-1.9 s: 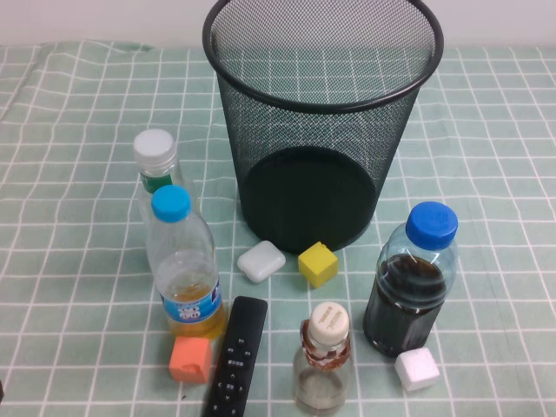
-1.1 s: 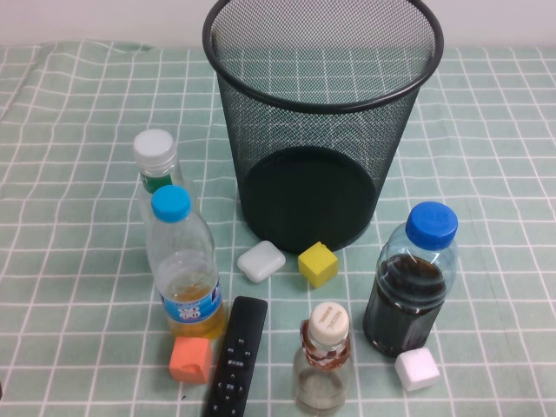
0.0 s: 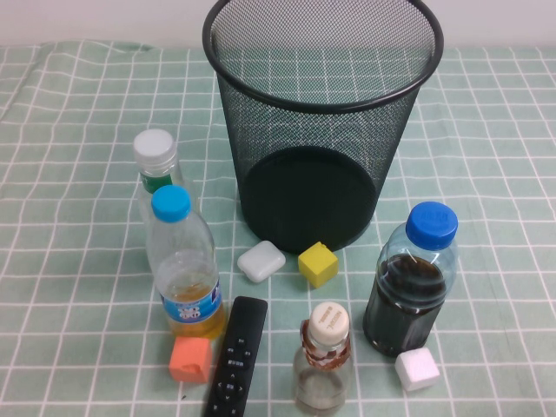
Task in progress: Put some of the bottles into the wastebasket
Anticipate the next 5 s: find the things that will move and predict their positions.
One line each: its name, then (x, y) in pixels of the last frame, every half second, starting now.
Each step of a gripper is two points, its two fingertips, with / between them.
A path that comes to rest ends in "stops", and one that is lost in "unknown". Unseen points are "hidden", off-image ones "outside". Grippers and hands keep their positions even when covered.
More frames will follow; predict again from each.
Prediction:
clear bottle with white cap and green label: (165, 205) (165, 205) (165, 205) (165, 205) (165, 205) (165, 205) (165, 205) (165, 205) (165, 205) (117, 169) (145, 48)
robot's left gripper: (4, 368)/(4, 368) (72, 262)/(72, 262) (153, 151)/(153, 151) (182, 148)/(182, 148) (141, 142)/(141, 142) (169, 128)/(172, 129) (186, 157)/(228, 171) (209, 163)/(246, 183) (212, 173)/(239, 188) (187, 143)/(211, 156) outside

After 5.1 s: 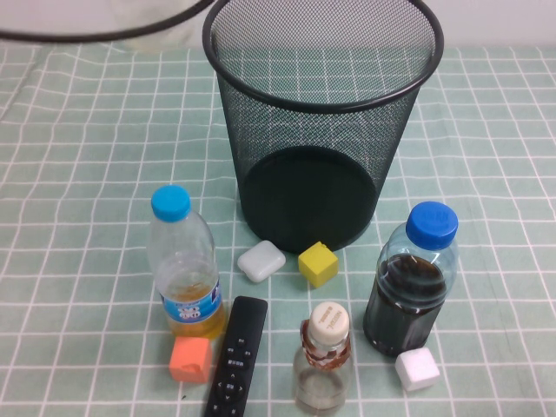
clear bottle with white cap and green label: (155, 19) (325, 26) (303, 95) (293, 131) (288, 135) stops
robot's left gripper: outside outside (381, 90)/(401, 106) (372, 89)/(405, 111) outside outside outside (24, 311)/(25, 311) (53, 340)/(53, 340) outside outside

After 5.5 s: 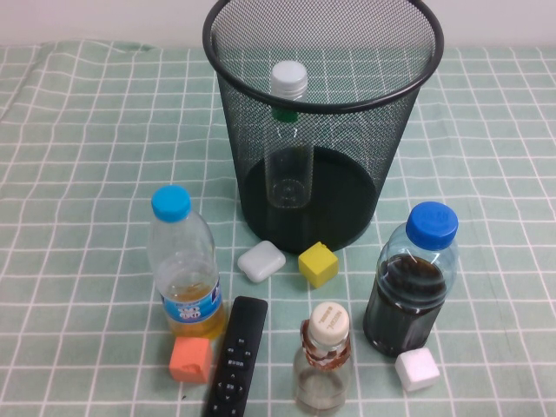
clear bottle with cream cap and brown label: (324, 361) (324, 361) (324, 361) (324, 361) (324, 361) (324, 361) (324, 361) (324, 361) (324, 361) (329, 336) (355, 214)
robot's right gripper: outside outside outside outside outside outside (400, 401)/(408, 386) (349, 357)/(381, 300) (341, 358)/(368, 302) (348, 372)/(370, 324) (352, 357)/(369, 326)

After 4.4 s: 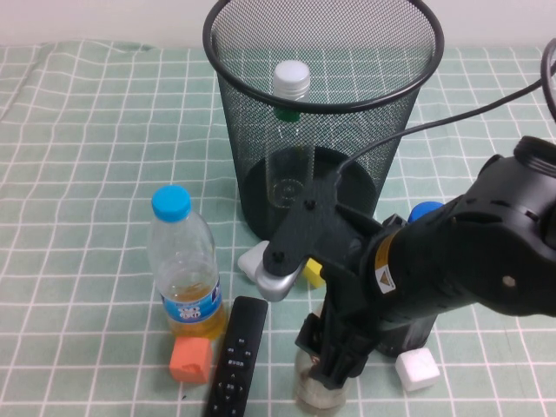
clear bottle with white cap and green label: (290, 136) (290, 136) (291, 136) (291, 136) (292, 136) (287, 138) (281, 147) (279, 152) stops
clear bottle with cream cap and brown label: (324, 361) (350, 239) (376, 117) (390, 30) (355, 86) (338, 131) (326, 166) (323, 179) stops
robot's right gripper: (342, 367)/(368, 314) (356, 366)/(371, 334) (368, 170)/(401, 146) outside (380, 47)/(406, 43) (382, 57)/(414, 53) outside outside outside outside outside

